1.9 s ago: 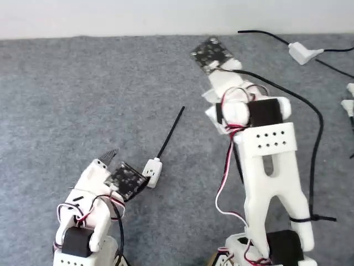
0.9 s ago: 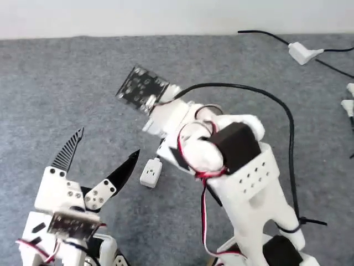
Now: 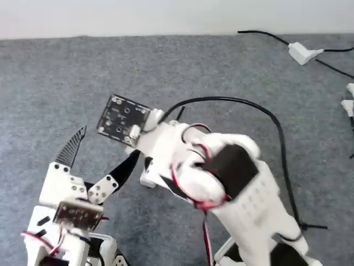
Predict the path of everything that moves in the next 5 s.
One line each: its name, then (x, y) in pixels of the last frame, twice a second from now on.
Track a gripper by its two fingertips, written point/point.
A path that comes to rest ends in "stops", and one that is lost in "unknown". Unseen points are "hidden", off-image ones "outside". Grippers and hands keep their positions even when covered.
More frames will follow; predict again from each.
white plug with black cord: (137, 150) hidden hidden hidden hidden (155, 159) (152, 159) (153, 158) (154, 158) (156, 158) (158, 157)
left gripper: (86, 126)/(141, 148) (95, 125)/(145, 151) (75, 128)/(124, 142) (22, 142)/(76, 138) (20, 146)/(73, 140) (18, 150)/(70, 143) (21, 151)/(72, 145) stops
right gripper: (138, 158)/(144, 145) (150, 168)/(157, 155) (155, 163)/(161, 150) (150, 160)/(156, 148) (154, 162)/(156, 150) (158, 164)/(156, 153) (155, 164)/(153, 153) (157, 163)/(154, 152) (157, 163)/(154, 152) (160, 162)/(156, 152) (163, 161)/(158, 151)

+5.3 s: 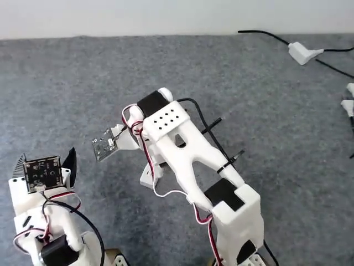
white socket with black cord: (152, 172) (152, 172) (152, 172) (152, 172) (152, 172) (152, 172) (152, 173) (152, 173) (152, 175) (153, 179) (153, 183)
white plug with black cord: (160, 157) (157, 158) (156, 158) (156, 157) (154, 158) (153, 158) (152, 158) (152, 156) (151, 157) (151, 158) (150, 152)
right gripper: (164, 161)/(159, 151) (162, 162)/(156, 152) (160, 163)/(155, 153) (160, 162)/(155, 152) (158, 162)/(154, 152) (157, 163)/(154, 152) (156, 162)/(153, 152) (155, 161)/(153, 151) (155, 162)/(152, 152) (155, 164)/(152, 153) (153, 158)/(152, 147)

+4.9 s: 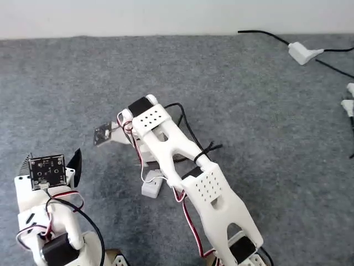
white plug with black cord: (152, 157) (142, 140) (132, 132) hidden hidden hidden hidden (128, 147) (128, 146) (127, 146) (127, 156)
left gripper: (30, 153)/(80, 148) (22, 144)/(74, 136) (35, 129)/(90, 124) (44, 121)/(101, 121) (53, 121)/(107, 125) (57, 125)/(110, 130) (51, 127)/(104, 130) (42, 128)/(94, 128) (44, 130)/(100, 130) (51, 131)/(109, 133) (59, 130)/(114, 136)
right gripper: (155, 163)/(153, 152) (146, 146)/(144, 135) (136, 138)/(135, 126) (130, 138)/(131, 125) (130, 143)/(131, 130) (130, 150)/(132, 137) (130, 154)/(131, 140) stops

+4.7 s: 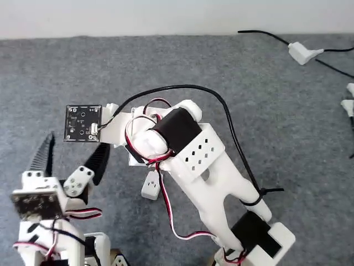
white plug with black cord: (127, 146) (127, 162) (134, 158) (136, 156) (135, 156) (133, 156) (129, 161) (127, 164) (129, 160) stops
left gripper: (53, 131)/(111, 134) (64, 129)/(117, 137) (68, 131)/(117, 138) (38, 140)/(89, 134) (17, 149)/(67, 136) (1, 159)/(49, 139) stops
right gripper: (132, 153)/(132, 140) (130, 155)/(131, 139) (134, 156)/(134, 136) (133, 154)/(135, 134) (132, 156)/(135, 138) (131, 160)/(134, 144) (125, 165)/(130, 150) (122, 169)/(128, 155) (127, 165)/(132, 153) stops

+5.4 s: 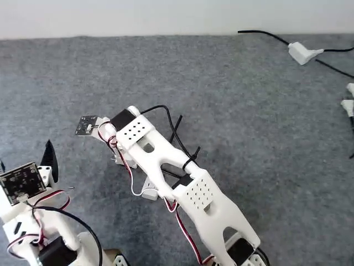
white plug with black cord: (126, 160) (120, 144) (109, 121) (102, 120) hidden hidden (104, 147) hidden (164, 175) (161, 176) (158, 176)
left gripper: (1, 159)/(49, 139) (10, 149)/(60, 134) (21, 130)/(76, 121) (28, 120)/(87, 116) (33, 119)/(91, 119) (32, 122)/(90, 123) (36, 125)/(92, 126) (30, 131)/(82, 125) (10, 143)/(55, 124) (0, 151)/(32, 122) (0, 154)/(18, 120)
right gripper: (127, 165)/(131, 155) (121, 151)/(125, 140) (110, 129)/(115, 117) (103, 127)/(107, 115) (100, 139)/(104, 126) (103, 151)/(106, 137) (106, 155)/(109, 140) (119, 154)/(120, 140) (153, 167)/(147, 157) (168, 177)/(158, 170) (164, 176)/(154, 171)

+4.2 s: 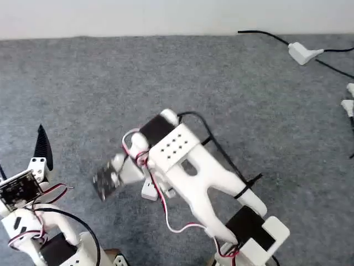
white plug with black cord: (164, 175) (160, 176) (156, 177) (153, 178) (151, 179) (152, 176) (152, 174) (148, 175) (142, 170) (144, 172) (149, 168)
left gripper: (0, 149)/(41, 124) (0, 152)/(26, 121) (0, 155)/(12, 119) (0, 158)/(0, 116) stops
right gripper: (170, 177)/(160, 169) (167, 177)/(156, 170) (163, 176)/(152, 171) (159, 176)/(148, 173) (157, 177)/(146, 174) (158, 174)/(147, 171) (159, 172)/(148, 168) (155, 174)/(144, 170) (149, 169)/(138, 164) (151, 171)/(140, 166) (156, 167)/(145, 163)

